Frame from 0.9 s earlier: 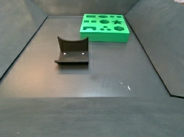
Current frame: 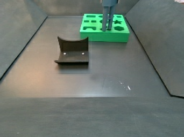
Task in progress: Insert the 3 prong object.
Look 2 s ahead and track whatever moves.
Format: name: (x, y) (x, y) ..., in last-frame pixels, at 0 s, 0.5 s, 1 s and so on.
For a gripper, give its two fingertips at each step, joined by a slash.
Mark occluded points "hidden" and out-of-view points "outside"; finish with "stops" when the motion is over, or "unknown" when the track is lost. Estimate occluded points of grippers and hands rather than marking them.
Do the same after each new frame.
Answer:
blue-gray three-prong peg: (108, 11) (108, 12) (108, 12) (107, 12) (105, 14)
robot gripper: (101, 3)/(118, 3) (101, 3)/(118, 4) (101, 2)/(117, 5) (101, 2)/(116, 5) (99, 9)/(114, 13)

